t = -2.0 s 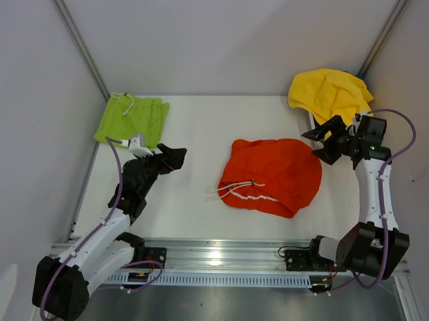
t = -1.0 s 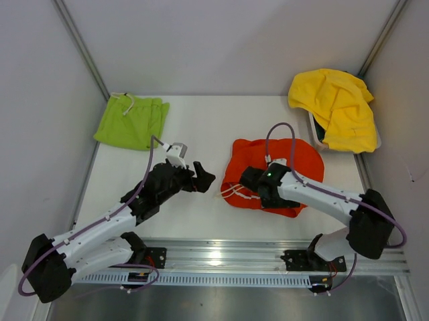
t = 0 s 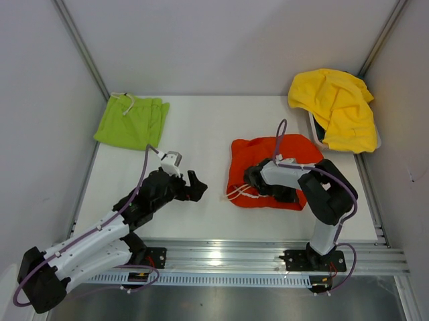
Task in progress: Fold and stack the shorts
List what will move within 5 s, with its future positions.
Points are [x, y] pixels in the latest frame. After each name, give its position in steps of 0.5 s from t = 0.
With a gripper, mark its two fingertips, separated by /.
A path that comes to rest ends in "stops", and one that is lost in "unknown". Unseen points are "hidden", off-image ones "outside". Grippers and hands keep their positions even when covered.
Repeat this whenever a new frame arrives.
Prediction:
orange shorts: [275, 171] [272, 168] [273, 168] [271, 167] [256, 157] [229, 152] [216, 172] [214, 175] [214, 175] [214, 175] [224, 165]
robot's left gripper: [186, 182]/[206, 185] [192, 184]/[211, 190] [217, 180]/[236, 191] [225, 181]/[227, 181] [215, 165]/[215, 165] [191, 141]/[191, 141] [184, 196]/[185, 196] [174, 198]/[195, 201] [167, 204]/[186, 204] [168, 202]/[187, 201] [171, 201]/[190, 201]
robot's right gripper: [298, 200]/[299, 200] [304, 186]/[304, 186] [299, 183]/[299, 183] [296, 183]/[296, 183] [294, 174]/[294, 174] [281, 144]/[281, 144] [284, 204]/[284, 205] [249, 210]/[264, 209] [242, 215]/[256, 218] [252, 217]/[252, 217] [278, 184]/[279, 185]

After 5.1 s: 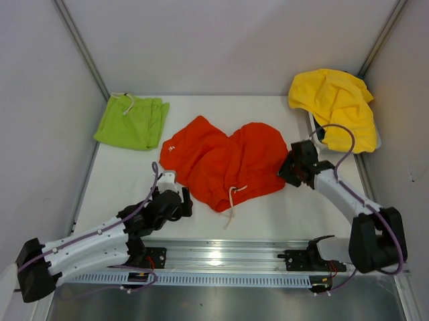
orange shorts: [227, 162] [227, 161] [227, 161] [229, 162] [231, 163] [234, 164] [235, 165] [235, 165] [236, 165] [244, 173] [248, 177]
robot's left gripper: [171, 201]/[191, 202] [167, 186]/[188, 183] [162, 176]/[183, 171] [158, 177]/[179, 172] [161, 178]/[182, 173] [162, 177]/[182, 172] [162, 177]/[182, 172] [161, 177]/[182, 173] [163, 177]/[184, 172] [171, 183]/[190, 177] [175, 191]/[192, 184]
robot's right gripper: [278, 175]/[285, 180] [247, 177]/[263, 181] [214, 203]/[230, 203] [209, 200]/[209, 200] [245, 201]/[246, 201] [238, 215]/[246, 215] [236, 213]/[248, 211] [233, 213]/[244, 210] [236, 209]/[236, 209] [263, 215]/[263, 215] [273, 216]/[273, 216]

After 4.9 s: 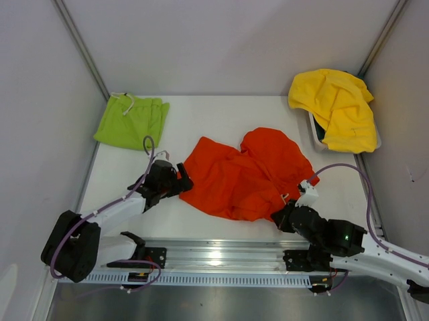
orange shorts: [247, 177] [249, 177] [247, 175] [244, 177] [242, 178] [243, 178] [239, 178] [227, 177] [201, 173] [175, 174] [189, 180]
robot's left gripper: [174, 189]/[192, 183] [186, 184]/[186, 184] [163, 160]/[163, 160] [149, 176]/[169, 166] [152, 187]/[170, 176] [160, 181]/[174, 172] [165, 174]/[165, 174] [148, 140]/[148, 140] [124, 114]/[124, 114] [65, 100]/[65, 100] [73, 94]/[73, 94]
robot's right gripper: [272, 215]/[272, 215] [274, 216]/[274, 216] [274, 214]/[274, 214] [273, 215]/[273, 215] [276, 215]/[276, 215] [276, 215]/[276, 215] [273, 215]/[273, 215] [256, 213]/[256, 213] [261, 198]/[261, 198] [246, 197]/[246, 197] [265, 165]/[265, 165]

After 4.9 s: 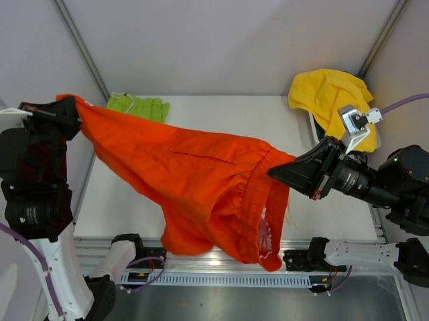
orange shorts: [196, 181] [166, 177] [174, 178] [207, 180] [225, 173] [215, 171] [205, 170] [210, 162] [228, 149] [235, 143] [235, 144]
robot's left gripper: [70, 95]/[70, 95] [47, 103]/[47, 103] [18, 113]/[18, 113] [113, 112]/[113, 112] [143, 123]/[143, 123] [96, 100]/[96, 100] [63, 112]/[63, 112] [117, 97]/[117, 97] [163, 108]/[163, 108] [164, 91]/[178, 77] [169, 109]/[188, 98]
robot's right gripper: [266, 168]/[266, 168] [251, 171]/[251, 171] [261, 172]/[261, 172] [265, 128]/[265, 128] [273, 135]/[273, 135] [275, 126]/[275, 126] [287, 133]/[287, 133] [269, 117]/[269, 117] [272, 98]/[272, 98] [273, 76]/[286, 82] [273, 141]/[290, 143]

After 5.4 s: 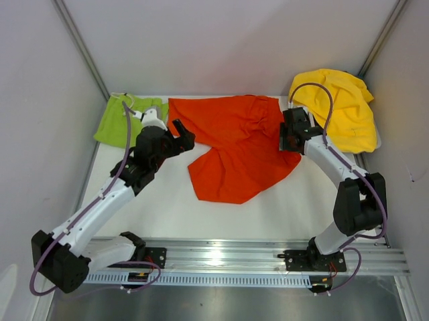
orange shorts: [235, 144] [235, 144] [237, 144] [243, 146] [247, 148] [223, 151] [216, 156] [228, 160] stops
robot's left gripper: [172, 141]/[193, 135] [165, 155]/[187, 151] [167, 157]/[189, 153] [167, 157]/[189, 153] [168, 161]/[190, 157] [164, 162]/[186, 158] [171, 171]/[194, 168] [177, 172]/[199, 170] [170, 167]/[193, 164] [164, 175]/[187, 171] [146, 179]/[166, 169]
robot's right gripper: [286, 147]/[300, 147] [281, 145]/[294, 142] [290, 144]/[290, 144] [308, 146]/[308, 146] [293, 155]/[293, 155] [241, 170]/[241, 170] [260, 175]/[260, 175] [280, 191]/[280, 191] [288, 183]/[300, 188] [270, 171]/[285, 173] [219, 204]/[231, 197]

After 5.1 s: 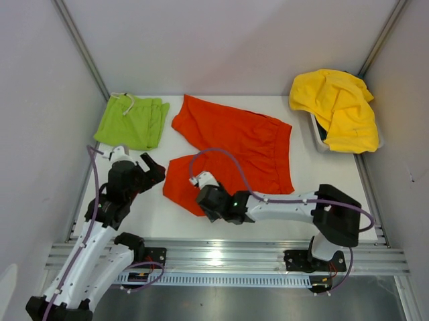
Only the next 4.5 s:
orange shorts: [231, 159] [231, 159] [231, 159] [231, 159] [231, 159] [231, 159] [231, 158] [231, 154] [233, 150] [234, 148]
robot's left gripper: [143, 179]/[163, 168] [126, 176]/[146, 162] [125, 176]/[146, 163] [128, 177]/[150, 165] [119, 176]/[140, 163] [117, 178]/[139, 164] [117, 178]/[139, 164] [126, 179]/[148, 167] [137, 178]/[157, 168] [155, 181]/[174, 173]
robot's right gripper: [210, 209]/[221, 201] [192, 213]/[200, 203] [193, 203]/[193, 203] [188, 195]/[195, 190] [186, 209]/[195, 198] [189, 212]/[196, 202] [191, 209]/[191, 209] [197, 177]/[197, 177] [209, 165]/[209, 165] [214, 158]/[214, 158]

